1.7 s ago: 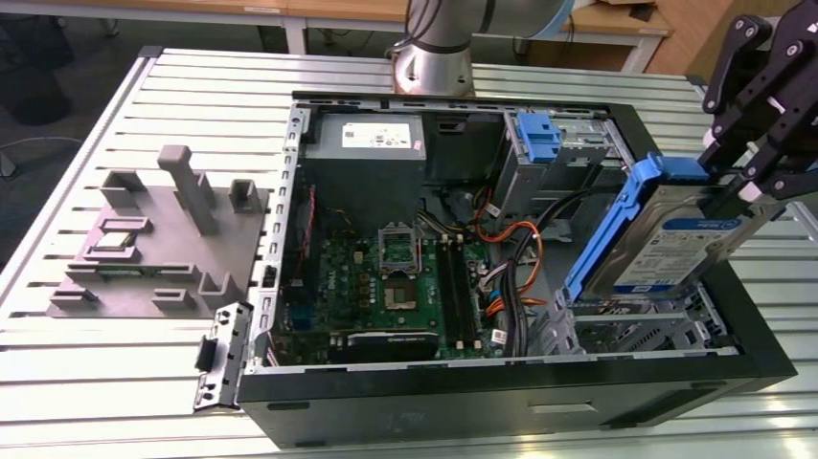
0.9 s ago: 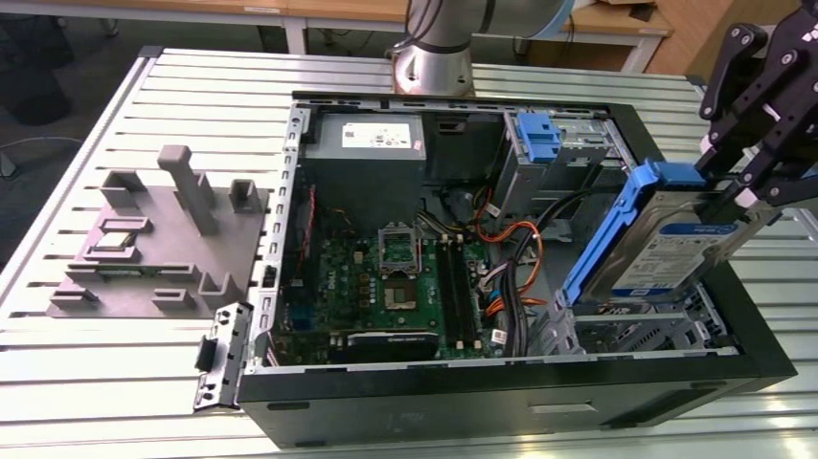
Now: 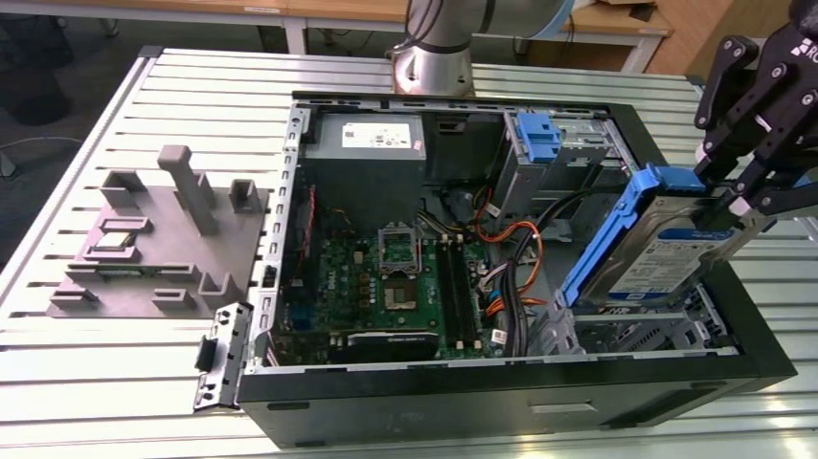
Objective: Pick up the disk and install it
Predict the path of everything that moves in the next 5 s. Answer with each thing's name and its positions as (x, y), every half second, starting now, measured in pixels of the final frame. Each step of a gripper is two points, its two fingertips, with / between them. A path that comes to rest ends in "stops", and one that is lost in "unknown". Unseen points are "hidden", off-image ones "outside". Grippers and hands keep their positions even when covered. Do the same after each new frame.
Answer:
hard disk in blue caddy: (658, 245) (658, 245) (659, 245) (661, 244) (663, 244) (660, 247) (657, 250) (653, 256) (648, 262) (643, 269) (637, 276)
gripper: (686, 197)/(703, 224) (685, 198)/(701, 225) (687, 195)/(703, 222) (689, 193)/(706, 220) (692, 194)/(709, 221) (689, 197)/(706, 224) (685, 202)/(701, 229) (679, 210)/(694, 236) (672, 217)/(686, 244) (665, 225)/(679, 251) (659, 232)/(672, 258)

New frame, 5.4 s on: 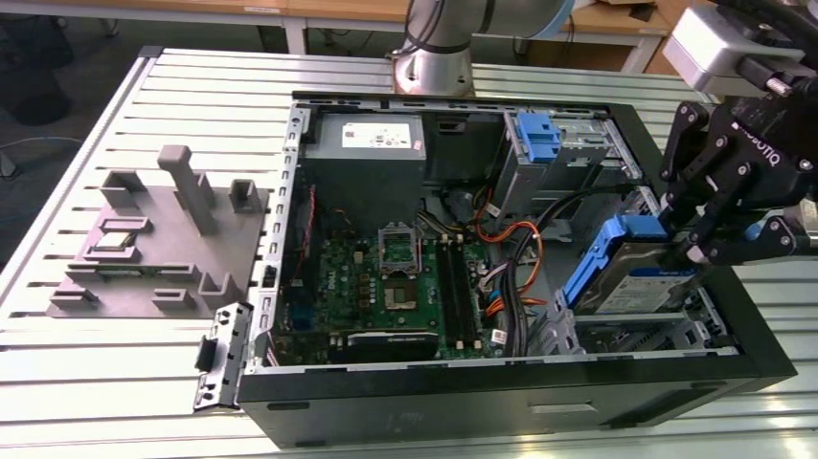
hard disk in blue caddy: (634, 279) (613, 309) (601, 326) stops
gripper: (655, 237)/(668, 263) (655, 237)/(668, 263) (653, 233)/(670, 266) (648, 235)/(665, 268) (637, 239)/(652, 271) (637, 238)/(652, 271) (637, 237)/(652, 269) (635, 236)/(650, 267) stops

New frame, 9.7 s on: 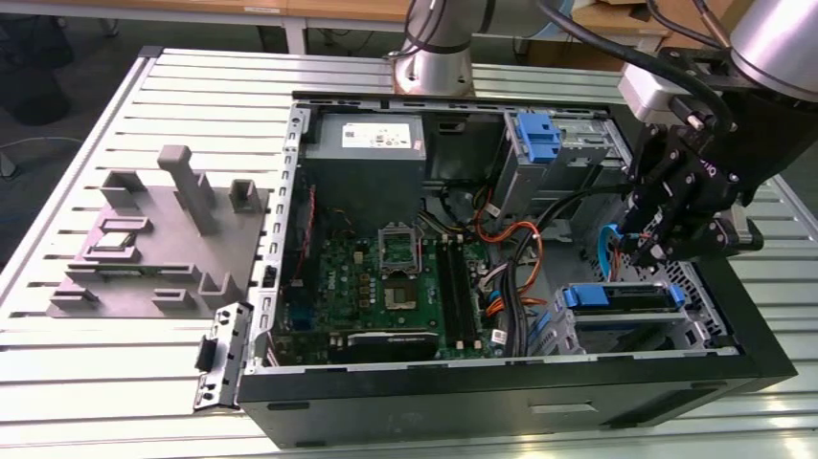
gripper: (626, 232)/(639, 261) (626, 232)/(639, 261) (627, 235)/(637, 259) (630, 244)/(633, 250) stops

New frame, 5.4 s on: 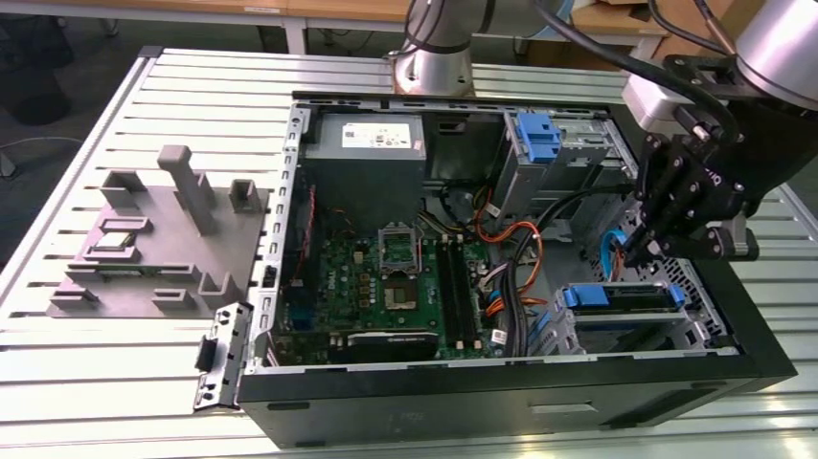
gripper: (633, 251)/(636, 256) (634, 253)/(637, 259) (638, 259)/(640, 264) (638, 260)/(640, 265) (638, 260)/(640, 266) stops

